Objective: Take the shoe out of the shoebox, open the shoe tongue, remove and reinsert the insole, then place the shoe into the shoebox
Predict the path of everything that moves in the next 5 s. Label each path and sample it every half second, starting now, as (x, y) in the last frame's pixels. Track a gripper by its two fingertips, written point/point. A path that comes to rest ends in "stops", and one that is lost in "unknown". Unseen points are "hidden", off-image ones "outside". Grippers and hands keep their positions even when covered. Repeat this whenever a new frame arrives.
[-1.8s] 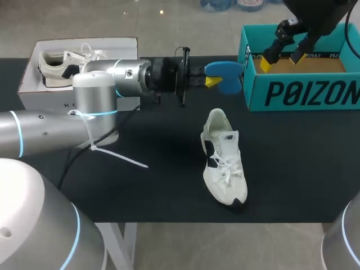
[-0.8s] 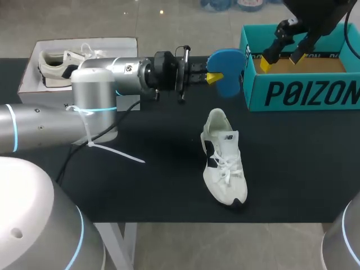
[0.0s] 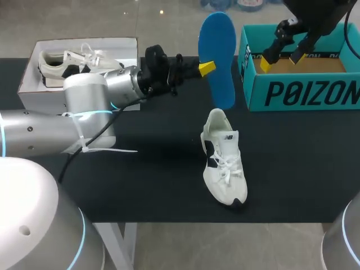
blue and black insole: (219, 59) (219, 58) (219, 53) (216, 61) (216, 66) stops
robot's right gripper: (264, 70)/(290, 63) (264, 70)/(290, 63) (264, 70)/(290, 63) (264, 70)/(290, 63) (264, 70)/(290, 63) (264, 70)/(290, 63) (262, 71)/(291, 63) (238, 81)/(270, 71) (243, 82)/(276, 72) stops

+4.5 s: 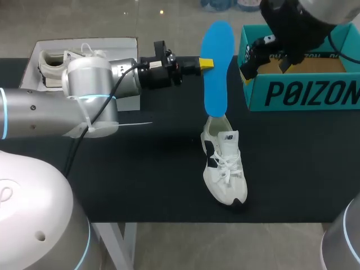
blue and black insole: (217, 67) (217, 67) (222, 68) (222, 71) (223, 69) (227, 65) (222, 77) (221, 83) (227, 91) (226, 102) (217, 105)
robot's left gripper: (213, 64)/(213, 64) (213, 64)/(213, 63) (217, 72)/(217, 72) (216, 74)/(216, 74) (216, 74)/(216, 75) (223, 70)/(223, 72) (214, 83)/(214, 84) (214, 84)/(214, 86) (218, 83)/(218, 85) (218, 96)/(217, 97) (208, 100)/(208, 101)

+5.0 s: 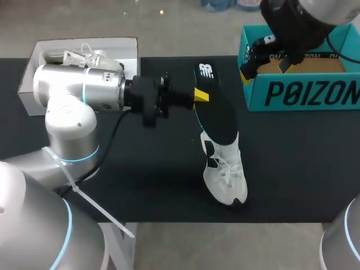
blue and black insole: (217, 105) (213, 91) (215, 87) stops
robot's left gripper: (208, 100)/(208, 101) (206, 87)/(206, 88) (209, 83)/(209, 84) stops
robot's right gripper: (245, 82)/(278, 71) (245, 82)/(278, 71) (245, 82)/(278, 71) (249, 77)/(279, 72) (258, 85)/(278, 90) (253, 84)/(262, 92) (240, 79)/(246, 88) (223, 76)/(228, 86) (218, 80)/(222, 90) (217, 87)/(218, 89) (218, 88)/(218, 88)

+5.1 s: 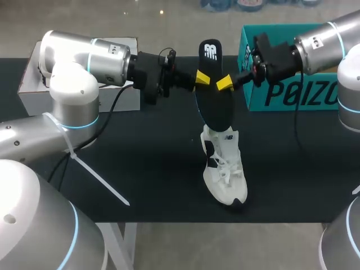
robot's left gripper: (209, 83)/(208, 85) (203, 75)/(196, 99) (178, 95)/(167, 126) (177, 95)/(165, 127) (177, 95)/(165, 127) (177, 95)/(165, 127) (170, 99)/(153, 129) (156, 112)/(136, 141) (126, 122)/(107, 151) (114, 125)/(96, 153) (114, 125)/(96, 154)

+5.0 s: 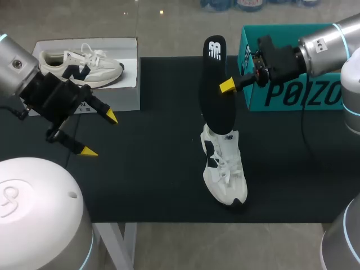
blue and black insole: (217, 87) (220, 79) (222, 85) (223, 93) (219, 107) (218, 117) (219, 125) (219, 126) (219, 129) (220, 141) (221, 144)
robot's right gripper: (221, 90)/(221, 90) (225, 82)/(225, 83) (226, 80)/(226, 80) (227, 96)/(227, 96) (223, 112)/(223, 112) (224, 125)/(224, 125) (224, 134)/(224, 134) (218, 122)/(223, 124) (222, 120)/(222, 120) (220, 138)/(220, 138) (219, 129)/(222, 130)

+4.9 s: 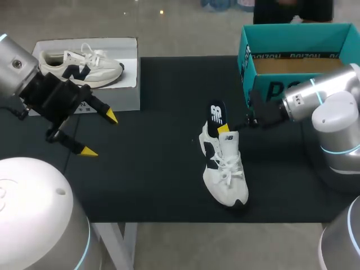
blue and black insole: (220, 143) (221, 147) (222, 151) (222, 153) (222, 155) (223, 159) stops
robot's right gripper: (219, 133)/(221, 134) (222, 123)/(222, 123) (223, 138)/(223, 138) (223, 129)/(226, 130) (224, 127)/(224, 127) (224, 139)/(224, 139) (218, 129)/(223, 130) (220, 115)/(233, 117) (213, 119)/(234, 120) (216, 120)/(227, 119) (219, 127)/(219, 127)

